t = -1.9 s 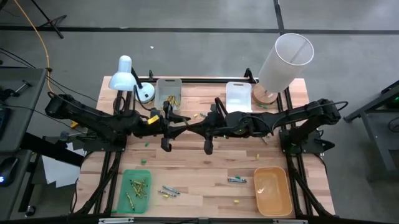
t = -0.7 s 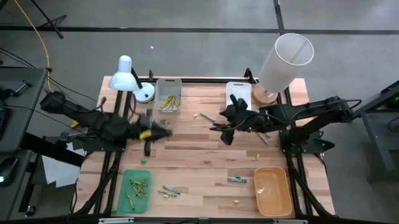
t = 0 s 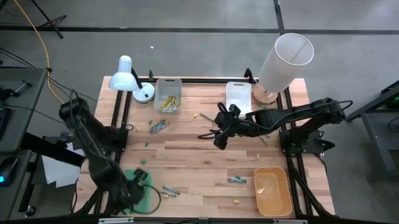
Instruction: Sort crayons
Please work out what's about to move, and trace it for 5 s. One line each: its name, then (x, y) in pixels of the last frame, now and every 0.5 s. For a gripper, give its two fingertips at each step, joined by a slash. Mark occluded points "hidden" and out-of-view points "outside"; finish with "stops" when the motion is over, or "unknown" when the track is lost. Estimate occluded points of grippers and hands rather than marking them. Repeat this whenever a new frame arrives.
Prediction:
robot's left gripper: (137, 197)/(137, 197) (133, 205)/(133, 206) (137, 201)/(134, 203) (153, 170)/(151, 173) (179, 128)/(179, 129) stops
robot's right gripper: (211, 129)/(216, 120) (210, 130)/(215, 121) (210, 130)/(215, 120) (210, 134)/(214, 124) (215, 134)/(218, 124) (220, 139)/(222, 132) (214, 138)/(215, 130) (214, 138)/(215, 130) (213, 131)/(214, 126) (213, 130)/(215, 125) (251, 138)/(258, 135)

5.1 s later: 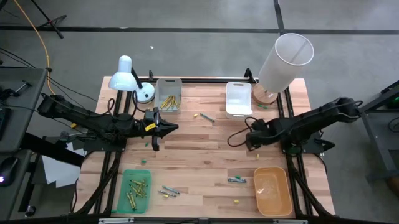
gray crayon: hidden hidden hidden hidden hidden (205, 132) (201, 132) (201, 132) (201, 133) (189, 126) (180, 121)
robot's left gripper: (178, 127)/(178, 127) (178, 127)/(179, 127) (178, 127)/(179, 128) (179, 128)/(179, 128) (179, 128)/(179, 128) (180, 127)/(180, 128) (195, 123)/(197, 131) (205, 128)/(205, 136) (204, 129)/(204, 130) (192, 123)/(192, 123) (183, 117)/(183, 118)
robot's right gripper: (255, 142)/(262, 139) (258, 141)/(265, 138) (259, 142)/(263, 139) (256, 143)/(257, 143) (211, 140)/(211, 140) (204, 133)/(204, 133) (201, 134)/(201, 134) (201, 134)/(201, 134) (200, 134)/(200, 134) (204, 128)/(207, 121) (209, 124)/(212, 116)

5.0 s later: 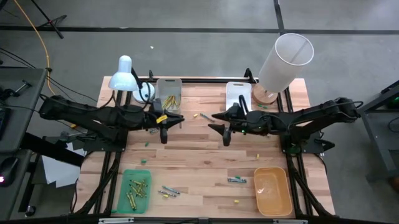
gray crayon: (180, 121) hidden hidden hidden hidden (235, 105) stops
robot's left gripper: (183, 117)/(183, 118) (210, 114)/(210, 114) (238, 101)/(238, 101) (234, 99)/(234, 100) (232, 98)/(236, 101) (229, 73)/(232, 78) (200, 86)/(201, 91) (175, 83)/(175, 89) (167, 79)/(167, 87) stops
robot's right gripper: (209, 124)/(212, 116) (224, 107)/(227, 99) (227, 101)/(231, 94) (226, 104)/(231, 97) (226, 100)/(232, 93) (226, 103)/(232, 95) (234, 118)/(240, 112) (251, 133)/(258, 130) (252, 131)/(259, 127) (254, 133)/(260, 128) (256, 132)/(256, 132)

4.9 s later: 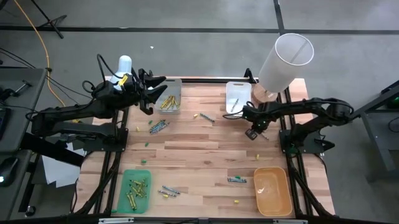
gray crayon: (263, 134) (233, 107) (227, 109) (222, 111) (218, 113) (218, 113) (218, 113) hidden hidden (239, 108) (239, 108)
robot's left gripper: (166, 78)/(167, 85) (166, 78)/(167, 85) (169, 81)/(170, 88) (170, 83)/(171, 89) (172, 88)/(172, 94) (173, 90)/(173, 96) stops
robot's right gripper: (258, 131)/(258, 131) (226, 120)/(226, 120) (218, 110)/(218, 110) (218, 108)/(218, 108) (218, 107)/(218, 107) (218, 108)/(218, 108) (219, 107)/(219, 107) (220, 100)/(220, 100) (238, 95)/(238, 95) (239, 102)/(239, 102) (237, 103)/(241, 104)

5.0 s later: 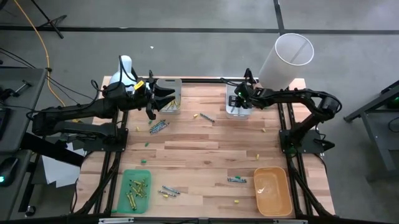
robot's left gripper: (175, 91)/(175, 96) (174, 90)/(175, 96) (174, 90)/(175, 96) (174, 90)/(175, 96) (182, 104)/(182, 110) (167, 162)/(163, 169) (162, 187)/(159, 194) (161, 188)/(159, 195) (161, 188)/(160, 196) (163, 186)/(161, 193) (166, 190)/(164, 198)
robot's right gripper: (237, 103)/(241, 104) (234, 92)/(240, 91) (222, 99)/(223, 94) (222, 103)/(223, 97) (222, 100)/(223, 94) (221, 106)/(223, 100) (221, 112)/(222, 107) (221, 117)/(221, 113) (221, 120)/(223, 115) stops

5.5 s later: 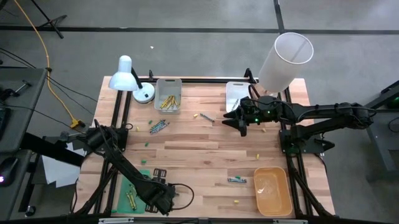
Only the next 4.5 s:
gray-wrapped crayon: hidden hidden hidden (177, 169) (186, 146) (194, 123) (194, 115) (193, 112) (194, 111) (199, 114)
blue crayon: (171, 190) (171, 190) (172, 189) (176, 185) (178, 180) (180, 177) (183, 174) (185, 169) (188, 165) (191, 161)
robot's left gripper: (159, 186)/(157, 194) (160, 186)/(159, 194) (161, 191)/(160, 192) (167, 189)/(166, 189) (189, 147)/(189, 147) (194, 128)/(194, 128) (195, 124)/(195, 124) (195, 119)/(195, 119) (195, 119)/(195, 119) (203, 123)/(203, 123)
robot's right gripper: (222, 122)/(224, 117) (222, 122)/(224, 117) (222, 122)/(224, 117) (222, 123)/(224, 118) (222, 128)/(222, 122) (221, 122)/(222, 115) (217, 120)/(219, 114) (204, 125)/(205, 119) stops

